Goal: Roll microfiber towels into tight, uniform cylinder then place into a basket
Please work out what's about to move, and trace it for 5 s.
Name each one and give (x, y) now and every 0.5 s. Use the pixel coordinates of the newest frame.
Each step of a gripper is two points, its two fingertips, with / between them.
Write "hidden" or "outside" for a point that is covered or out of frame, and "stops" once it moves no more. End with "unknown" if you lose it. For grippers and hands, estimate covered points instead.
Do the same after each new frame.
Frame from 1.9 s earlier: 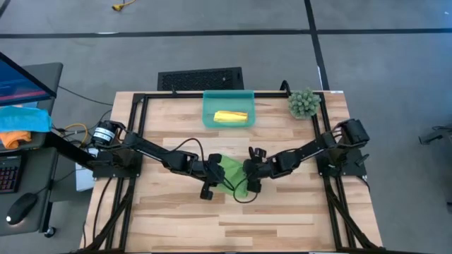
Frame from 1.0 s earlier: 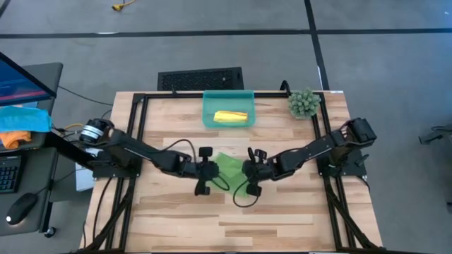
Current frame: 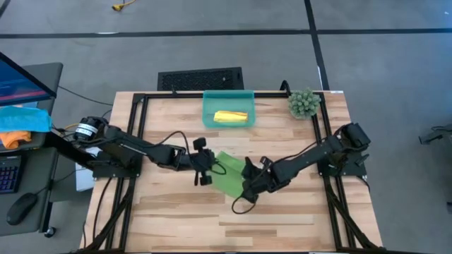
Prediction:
robot's left gripper: (218, 161)/(218, 161) (219, 157)/(219, 157) (218, 156)/(219, 159) (218, 152)/(220, 160) (218, 158)/(218, 166) (218, 165)/(218, 173) (220, 169)/(219, 176) (217, 170)/(216, 177) (215, 170)/(214, 177) (213, 170)/(213, 177) (218, 179)/(218, 187)
robot's right gripper: (248, 180)/(248, 179) (248, 176)/(248, 176) (247, 176)/(248, 175) (245, 175)/(247, 171) (251, 176)/(254, 171) (246, 182)/(248, 178) (242, 181)/(243, 177) (245, 180)/(246, 178) (244, 180)/(245, 177) (247, 173)/(248, 171) (248, 172)/(249, 171)

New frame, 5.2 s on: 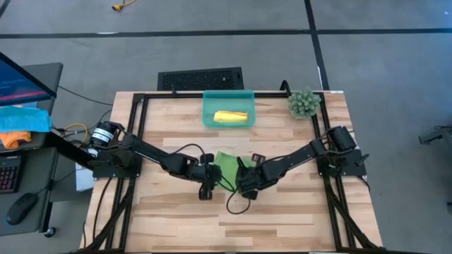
robot's left gripper: (218, 177)/(218, 184) (220, 165)/(219, 172) (218, 165)/(218, 171) (211, 165)/(212, 171) (215, 173)/(215, 179) (207, 170)/(208, 177) (205, 175)/(205, 181) (206, 175)/(206, 181) (211, 181)/(211, 187) (215, 187)/(214, 194) (213, 192)/(212, 198)
robot's right gripper: (247, 175)/(247, 174) (245, 178)/(246, 177) (244, 178)/(245, 174) (242, 187)/(244, 180) (233, 192)/(234, 185) (241, 191)/(242, 185) (242, 191)/(243, 185) (247, 193)/(248, 187) (252, 197)/(253, 191) (251, 200)/(251, 194) (268, 193)/(269, 187)

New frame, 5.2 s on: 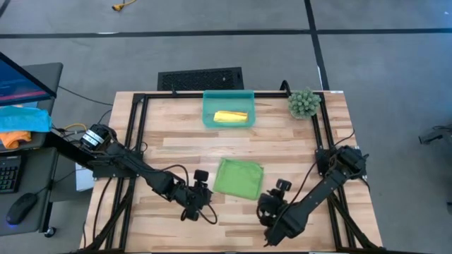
green microfiber towel: (239, 179) (239, 179) (239, 179) (239, 179) (240, 179) (238, 180) (233, 188) (227, 195) (224, 194) stops
robot's left gripper: (213, 193)/(212, 200) (213, 195)/(211, 202) (217, 188)/(215, 198) (222, 184)/(220, 193) (221, 180)/(220, 189) (219, 189)/(219, 191) (213, 199)/(213, 200) (205, 209)/(205, 210) (204, 210)/(204, 211) (205, 209)/(205, 209) (205, 200)/(205, 201)
robot's right gripper: (266, 195)/(268, 190) (256, 205)/(258, 196) (255, 204)/(257, 195) (253, 201)/(255, 193) (253, 199)/(255, 191) (252, 199)/(254, 192) (250, 205)/(250, 205) (243, 214)/(243, 213) (237, 199)/(237, 198) stops

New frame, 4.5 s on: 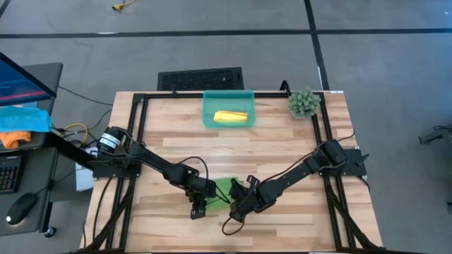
robot's left gripper: (205, 209)/(205, 209) (205, 200)/(205, 201) (202, 194)/(202, 201) (198, 194)/(198, 203) (204, 202)/(203, 210) (207, 193)/(206, 201) stops
robot's right gripper: (238, 198)/(239, 197) (238, 198)/(239, 198) (239, 198)/(239, 198) (239, 199)/(239, 198) (239, 199)/(239, 198) (239, 200)/(239, 199) (239, 201)/(239, 199) (239, 202)/(241, 198) (247, 199)/(249, 195) (242, 209)/(242, 204) (239, 209)/(237, 198)

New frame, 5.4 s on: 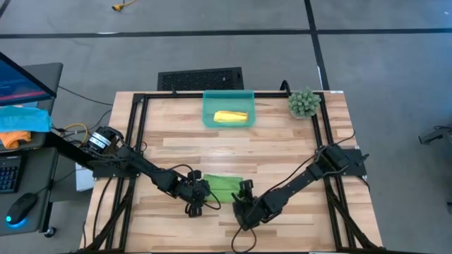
green microfiber towel: (223, 189) (223, 190) (222, 190) (222, 190) (222, 190) (223, 190) (222, 190) (217, 190) (214, 189) stops
robot's left gripper: (205, 194)/(206, 202) (205, 193)/(204, 201) (200, 196)/(198, 204) (202, 197)/(201, 205) (203, 192)/(202, 200) (204, 188)/(203, 195) (202, 191)/(202, 192) (197, 196)/(198, 196) (195, 186)/(195, 187) stops
robot's right gripper: (239, 204)/(238, 194) (240, 202)/(240, 199) (240, 201)/(240, 199) (240, 201)/(240, 200) (240, 201)/(240, 200) (240, 201)/(240, 200) (237, 208)/(237, 207) (235, 215)/(235, 214) (229, 214)/(230, 212) (231, 212)/(232, 205) (228, 218)/(228, 211)

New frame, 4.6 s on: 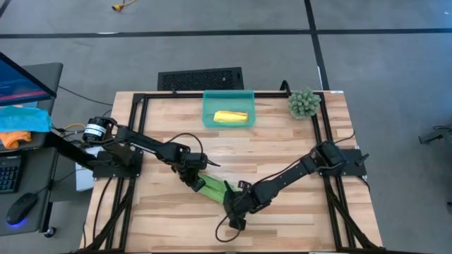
robot's left gripper: (193, 185)/(194, 186) (193, 185)/(193, 186) (193, 186)/(193, 186) (192, 187)/(193, 187) (192, 187)/(193, 187) (192, 185)/(194, 189) (188, 182)/(190, 187) (194, 178)/(194, 185) (202, 187)/(200, 194) (202, 183)/(201, 190) (201, 180)/(200, 188)
robot's right gripper: (232, 211)/(233, 205) (224, 218)/(223, 212) (220, 207)/(220, 201) (222, 197)/(223, 192) (223, 192)/(225, 187) stops

